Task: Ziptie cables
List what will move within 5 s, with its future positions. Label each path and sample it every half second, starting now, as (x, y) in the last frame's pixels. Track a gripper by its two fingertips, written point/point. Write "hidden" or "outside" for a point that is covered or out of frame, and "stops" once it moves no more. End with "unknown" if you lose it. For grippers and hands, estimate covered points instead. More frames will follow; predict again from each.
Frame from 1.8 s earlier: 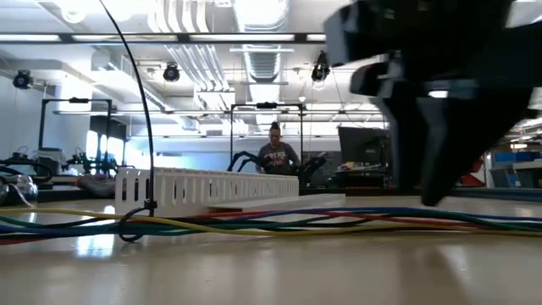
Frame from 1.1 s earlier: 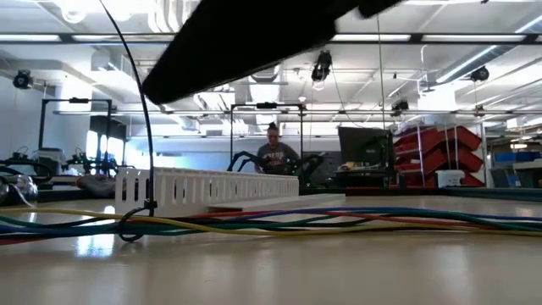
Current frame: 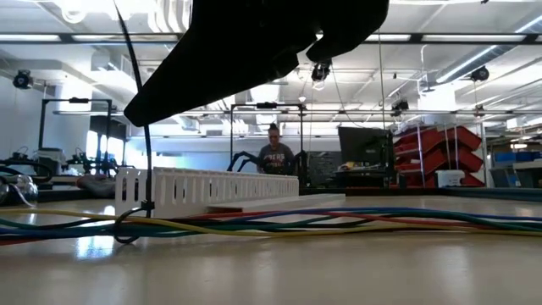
black zip tie: (147, 140) (146, 138) (146, 138) (147, 137) (150, 130) (154, 123) (152, 119) (141, 119) (131, 119) (123, 119) (123, 119)
left gripper: outside (78, 119)/(72, 113) (132, 165)/(128, 158) (164, 209)/(167, 201) (165, 213)/(168, 205) (165, 216)/(170, 208) (164, 220)/(168, 211) (159, 222)/(163, 213) (153, 224)/(158, 216) (149, 226)/(154, 217) (149, 225)/(154, 216)
right gripper: (134, 123)/(127, 113) (133, 120)/(126, 111) (133, 120)/(126, 111) (135, 116)/(128, 106) (147, 93)/(140, 83) (158, 70)/(151, 60) (159, 74)/(152, 63) (142, 116)/(136, 105) (126, 158)/(120, 147) (105, 180)/(99, 170) (98, 186)/(93, 175)

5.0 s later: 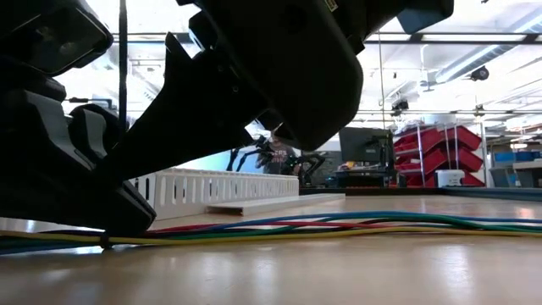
black zip tie: (123, 119) (142, 106) (151, 112) (133, 113) (116, 114) (129, 108) (136, 102) (140, 95) (143, 89) (202, 117) (187, 131)
multicoloured cable bundle: (265, 229) (269, 225) (269, 227) (268, 227) (268, 227) (269, 226) (271, 223) (273, 219) (275, 214) (296, 206) (292, 186)
left gripper: (149, 225)/(154, 216) (158, 214)/(164, 206) (157, 219)/(163, 210) (147, 211)/(156, 201) (137, 203)/(150, 192) (141, 145)/(147, 137) (144, 109)/(148, 103) (148, 90)/(151, 83) (152, 70)/(155, 64) (175, 77)/(169, 79) (179, 124)/(182, 117)
right gripper: (98, 186)/(93, 175) (131, 147)/(124, 137) (152, 85)/(145, 74) (138, 107)/(131, 96) (124, 129)/(117, 119) (207, 86)/(200, 77) outside outside outside outside outside

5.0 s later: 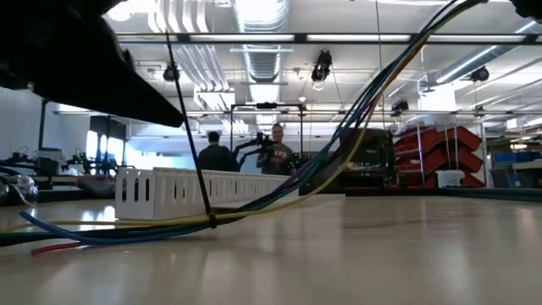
black zip tie: (187, 131) (180, 140) (174, 144) (174, 151) (174, 159) (174, 166) (149, 167) (152, 173) (155, 178) (152, 179) (150, 184)
multicoloured cable bundle: (292, 186) (286, 186) (275, 188) (257, 180) (240, 171) (222, 163) (115, 95) (108, 85) (154, 105) (164, 113) (183, 133)
white slotted wire duct: (203, 191) (203, 191) (208, 192) (245, 193) (282, 193) (319, 194) stops
white duct cover: (278, 202) (278, 202) (278, 202) (309, 234) (341, 265) (373, 297) stops
left gripper: (179, 124)/(182, 117) (196, 172)/(201, 167) (192, 180)/(197, 174) (184, 156)/(185, 152) (176, 132)/(172, 130) (168, 108)/(159, 108) (66, 56)/(55, 52) (35, 55)/(19, 62) (57, 99)/(57, 98) (57, 159)/(83, 157) (80, 186)/(92, 182)
right gripper: outside outside outside outside outside outside outside (272, 19)/(265, 13) (290, 36)/(284, 29) (296, 40)/(289, 33) (307, 43)/(300, 36)

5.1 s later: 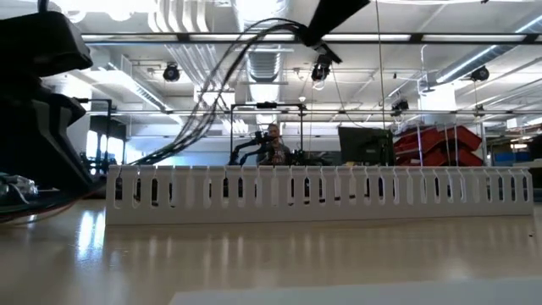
black zip tie: (150, 186) (147, 184) (182, 182) (212, 195) (202, 197) stops
multicoloured cable bundle: (188, 138) (227, 123) (267, 138) (296, 196) (290, 199) stops
white slotted wire duct: (319, 194) (319, 194) (319, 194) (319, 194) (305, 194) stops
left gripper: (86, 190)/(93, 185) (91, 185)/(99, 180) (104, 177)/(111, 172) (113, 175)/(121, 169) (113, 175)/(121, 169) (133, 129)/(111, 124) (154, 80)/(100, 78) (165, 72)/(102, 79) (175, 63)/(105, 80) (181, 59)/(107, 78) (186, 56)/(108, 75)
right gripper: (310, 44)/(302, 36) (414, 23)/(404, 16) (467, 80)/(456, 75) (495, 125)/(482, 124) (491, 149)/(479, 146) (510, 139)/(507, 130) (525, 126)/(538, 114) outside outside outside (467, 246)/(539, 292)

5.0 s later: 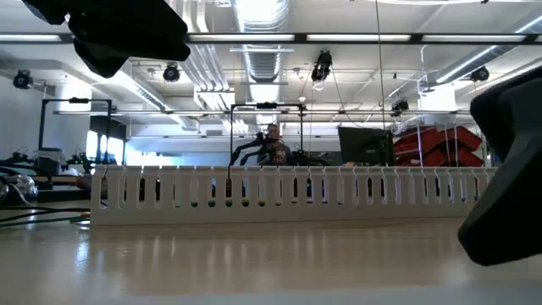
multicoloured cable bundle: (290, 202) (290, 202) (290, 202) (290, 202) (290, 202) (290, 202) (290, 202) (290, 202) (283, 202) (260, 203) (240, 204)
white slotted wire duct: (305, 194) (305, 194) (305, 194) (305, 194) (305, 194) (305, 194) (305, 194) (307, 194) (299, 193) (270, 195) (242, 196)
white duct cover: (373, 297) (367, 288) (362, 279) (359, 275) (358, 273) (357, 272) (357, 272) (360, 268) (382, 175) (402, 38) (402, 27)
left gripper: (186, 56)/(108, 75) (188, 66)/(108, 83) (191, 76)/(107, 91) (202, 89)/(136, 103) (220, 103)/(186, 119) (235, 117)/(227, 134) (240, 147)/(232, 154) (223, 219)/(209, 200) (189, 221)/(185, 202) (108, 214)/(129, 197) (83, 187)/(116, 180)
right gripper: (467, 246)/(539, 292) (434, 244)/(530, 297) (401, 242)/(522, 301) (386, 241)/(506, 300) (382, 240)/(486, 296) (379, 240)/(470, 292) (378, 240)/(469, 292) (378, 234)/(467, 287) (379, 151)/(424, 186) (376, 38)/(359, 42) (375, 23)/(356, 36)

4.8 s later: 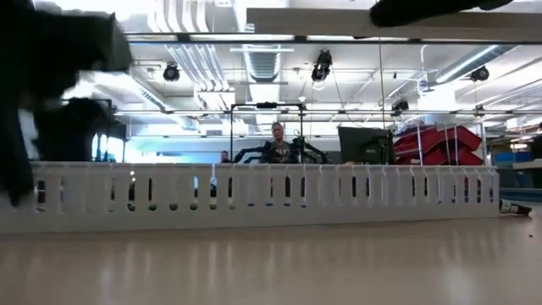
multicoloured cable bundle: (241, 204) (238, 205) (237, 205) (256, 207) (271, 209) stops
white slotted wire duct: (244, 196) (239, 196) (237, 197) (256, 197) (271, 198) stops
white duct cover: (402, 25) (402, 32) (402, 38) (409, 66) (413, 95) (404, 131) (398, 155) (395, 157) stops
left gripper: (19, 202)/(68, 186) (178, 166)/(189, 170) (288, 179)/(250, 180) (260, 211)/(234, 201) (236, 237)/(221, 217) (232, 237)/(218, 217) (231, 237)/(216, 217) (232, 237)/(217, 217) (234, 237)/(218, 217) stops
right gripper: (375, 19)/(357, 34) (376, 28)/(354, 40) (377, 37)/(355, 46) (393, 66)/(363, 69) (403, 98)/(367, 93) (385, 138)/(354, 122) (382, 164)/(351, 143) (374, 169)/(345, 145) (371, 166)/(342, 146) (370, 163)/(341, 146) (366, 164)/(339, 152)

